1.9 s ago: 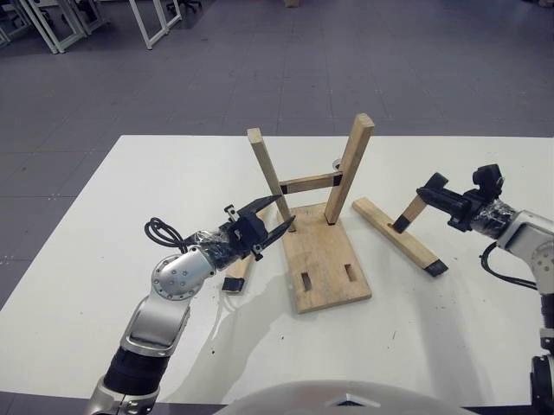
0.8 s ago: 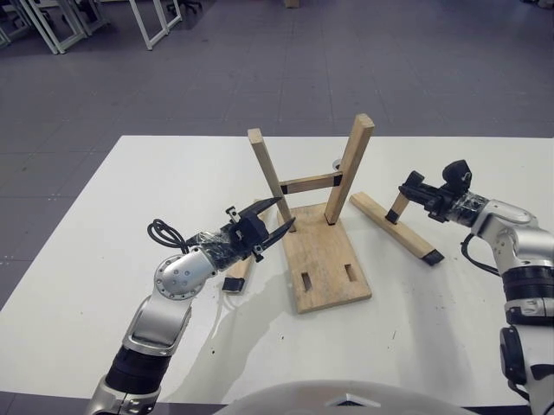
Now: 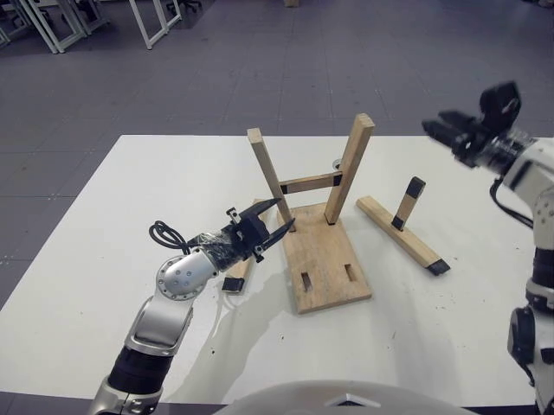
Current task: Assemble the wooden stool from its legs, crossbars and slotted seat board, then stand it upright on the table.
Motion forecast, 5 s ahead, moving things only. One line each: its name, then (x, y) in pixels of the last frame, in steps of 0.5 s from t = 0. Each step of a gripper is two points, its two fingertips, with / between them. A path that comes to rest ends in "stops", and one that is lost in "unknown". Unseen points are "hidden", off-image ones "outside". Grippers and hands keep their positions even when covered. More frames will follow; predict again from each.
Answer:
wooden stool leg: (403, 235) (403, 235) (403, 235) (403, 235) (403, 235) (418, 183) (390, 148) (348, 146) (321, 170) (315, 185) (303, 210)
black-tipped wooden crossbar: (408, 204) (411, 204) (410, 205) (409, 206) (407, 206) (440, 157) (448, 114) (427, 102) (393, 121) (384, 139) (364, 179)
left gripper: (282, 198)/(295, 218) (282, 200)/(295, 219) (280, 204)/(293, 223) (278, 209)/(290, 228) (278, 211)/(290, 230) (274, 200)/(287, 219) (309, 182)/(326, 192) (339, 173)/(365, 179) (343, 177)/(373, 187) (337, 187)/(357, 199) (321, 210)/(337, 225)
right gripper: (422, 124)/(439, 113) (395, 151)/(409, 147) (399, 199)/(415, 191) (403, 247)/(420, 234) (404, 252)/(422, 238) (417, 204)/(438, 197) (401, 190)/(419, 180) (375, 199)/(388, 185) (356, 219)/(365, 202) (358, 233)/(363, 214) (363, 257)/(365, 238)

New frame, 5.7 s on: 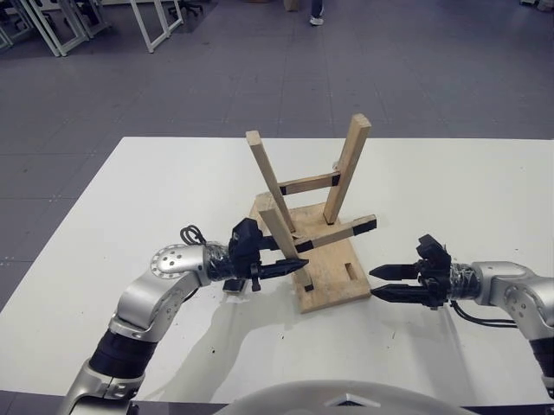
slotted wooden seat board: (322, 255) (316, 241) (313, 235) stops
wooden stool leg: (273, 182) (263, 173) (259, 169) (259, 168) (264, 165) (288, 156) (301, 153) stops
wooden stool leg: (345, 169) (331, 158) (326, 152) (327, 151) (333, 152) (359, 159) (372, 164) stops
black-tipped wooden crossbar: (309, 183) (298, 172) (295, 167) (296, 166) (301, 165) (323, 164) (335, 166) stops
wooden stool leg: (287, 246) (294, 239) (297, 236) (297, 234) (291, 231) (272, 221) (267, 215) stops
black-tipped wooden crossbar: (336, 234) (340, 228) (342, 226) (342, 225) (338, 226) (321, 231) (315, 232) stops
wooden stool leg: (247, 245) (246, 245) (246, 245) (246, 245) (246, 243) (247, 237) (247, 238) (247, 238) (232, 214) (191, 155) (253, 71)
left gripper: (299, 241)/(309, 261) (302, 236)/(315, 254) (302, 232)/(316, 253) (283, 223)/(299, 244) (259, 211)/(277, 232) (244, 208)/(266, 229) (219, 220)/(247, 233) (221, 249)/(256, 253) (215, 239)/(246, 243) (182, 190)/(205, 190) (228, 127)/(253, 136)
right gripper: (370, 291)/(368, 272) (370, 294)/(370, 276) (370, 294)/(372, 277) (370, 273)/(376, 257) (364, 247)/(376, 233) (354, 255)/(367, 238) (362, 261)/(376, 243) (362, 264)/(375, 247) (365, 252)/(378, 237) (373, 219)/(385, 206) (362, 132)/(379, 129)

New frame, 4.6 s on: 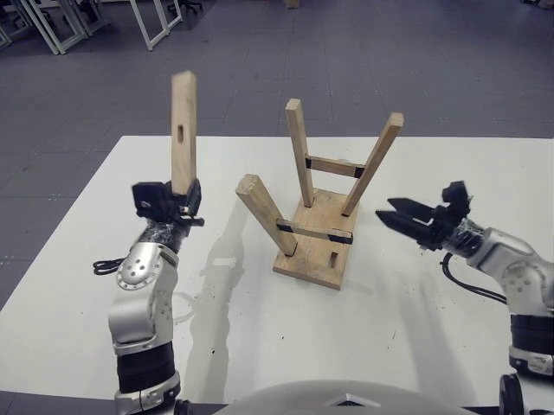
slotted wooden seat board: (318, 236) (318, 236) (318, 236) (318, 236) (318, 236) (318, 236) (318, 236) (319, 230) (320, 222) (321, 218) (320, 216)
wooden stool leg: (301, 153) (301, 153) (301, 153) (301, 153) (301, 153) (301, 153) (302, 153) (308, 148) (316, 141) stops
wooden stool leg: (372, 164) (372, 164) (372, 164) (372, 164) (372, 164) (372, 164) (372, 165) (376, 163) (379, 158) (378, 155) (377, 154)
black-tipped wooden crossbar: (335, 166) (335, 166) (335, 166) (335, 166) (335, 166) (335, 166) (335, 166) (341, 163) (345, 156) (344, 152) (343, 151)
wooden stool leg: (267, 215) (267, 215) (267, 215) (267, 215) (267, 215) (267, 215) (267, 215) (269, 203) (271, 189) (273, 183) (271, 182)
black-tipped wooden crossbar: (315, 232) (315, 232) (315, 232) (315, 232) (315, 232) (315, 232) (315, 231) (312, 222) (313, 210) (313, 204) (312, 203)
wooden stool leg: (183, 143) (270, 54) (394, 105) (403, 119) (436, 125) (424, 170) (385, 214) (370, 218) (362, 218) (356, 215) (352, 212)
left gripper: (176, 181)/(197, 179) (241, 113)/(267, 125) (296, 179)/(316, 205) (302, 177)/(316, 207) (222, 91)/(236, 103) (189, 66)/(206, 66) (216, 97)/(235, 101) (267, 105)/(293, 122) (301, 137)/(327, 162) (305, 168)/(328, 192) (312, 166)/(333, 190)
right gripper: (375, 212)/(387, 200) (358, 112)/(377, 112) (357, 144)/(322, 128) (337, 164)/(324, 148) (371, 164)/(368, 152) (374, 200)/(377, 187) (349, 241)/(353, 225) (337, 241)/(349, 224) (331, 237)/(350, 219) (327, 233)/(349, 215) (325, 231)/(345, 213)

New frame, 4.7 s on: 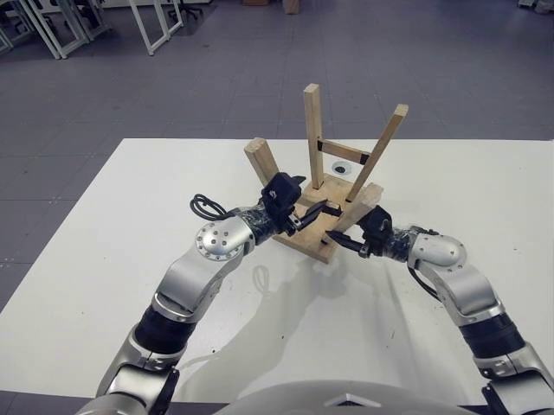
slotted wooden seat board: (320, 216) (320, 216) (319, 215) (314, 213) (324, 209) (330, 207) (325, 208) (327, 211) (328, 212) stops
wooden stool leg: (314, 137) (314, 137) (310, 137) (306, 136) (320, 130) (321, 130) (279, 144) (285, 145) stops
wooden stool leg: (377, 154) (377, 154) (373, 151) (370, 148) (384, 144) (387, 141) (361, 137) (371, 144) (374, 144) stops
black-tipped wooden crossbar: (343, 151) (343, 151) (338, 150) (335, 149) (348, 145) (343, 147) (280, 165) (285, 166) stops
wooden stool leg: (273, 182) (270, 182) (267, 182) (262, 179) (274, 173) (281, 172) (275, 188) stops
black-tipped wooden crossbar: (313, 203) (312, 203) (308, 202) (304, 201) (311, 195) (327, 184) (366, 163) (371, 170) (374, 170) stops
wooden stool leg: (353, 214) (351, 211) (345, 210) (340, 207) (348, 202) (359, 193) (381, 178) (384, 190) (386, 189) stops
left gripper: (306, 177)/(328, 200) (316, 159)/(337, 184) (323, 168)/(334, 204) (306, 170)/(325, 198) (235, 102)/(273, 126) (178, 48)/(230, 68) outside (254, 111)/(284, 121) (223, 112)/(241, 130) (243, 144)/(254, 167) (262, 161)/(273, 180)
right gripper: (325, 232)/(348, 214) (325, 230)/(344, 212) (322, 230)/(340, 210) (317, 227)/(336, 207) (338, 213)/(359, 188) (345, 202)/(367, 175) (308, 206)/(329, 180) (322, 217)/(343, 191) (358, 244)/(370, 219) (386, 202)/(401, 176) (383, 194)/(399, 175)

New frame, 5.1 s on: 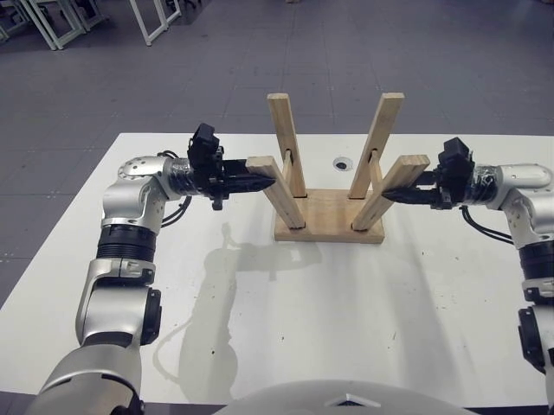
slotted wooden seat board: (329, 216) (343, 252) (325, 250) (319, 248) (319, 248) (321, 251) (328, 209) (318, 130) (321, 112) (302, 111) (297, 111)
wooden stool leg: (288, 146) hidden (284, 201) (284, 201) (284, 201) (278, 206) hidden hidden hidden hidden hidden
wooden stool leg: (375, 147) (369, 184) (360, 206) (357, 210) (357, 210) (354, 208) hidden hidden (352, 144) (336, 142) (332, 142)
black-tipped wooden crossbar: (287, 169) hidden (288, 195) (288, 195) (288, 195) (281, 201) hidden hidden hidden hidden hidden
wooden stool leg: (278, 192) (279, 185) (276, 176) (275, 174) (275, 174) (269, 180) (263, 155) (267, 171) (275, 182) (259, 180) (255, 180)
black-tipped wooden crossbar: (376, 174) (380, 185) (363, 201) (358, 205) (358, 205) (353, 203) hidden hidden (357, 147) (340, 146) (335, 145)
wooden stool leg: (390, 193) (397, 180) (377, 183) (371, 185) (371, 185) (366, 183) (373, 147) (364, 160) (362, 181) (345, 181) (340, 181)
left gripper: (266, 163)/(276, 181) (266, 182)/(274, 188) (248, 158)/(251, 168) (234, 209)/(240, 232) (253, 225)/(260, 257) (261, 239)/(265, 262) (248, 209)/(253, 220) (239, 136)/(243, 130) (256, 88)/(254, 120) (234, 79)/(236, 123) (149, 76)/(157, 102)
right gripper: (381, 195)/(396, 177) (392, 174)/(402, 169) (391, 174)/(392, 165) (397, 232)/(401, 216) (374, 269)/(385, 245) (368, 267)/(380, 249) (400, 216)/(408, 208) (393, 119)/(396, 126) (379, 88)/(381, 128) (407, 70)/(397, 107) (461, 67)/(452, 90)

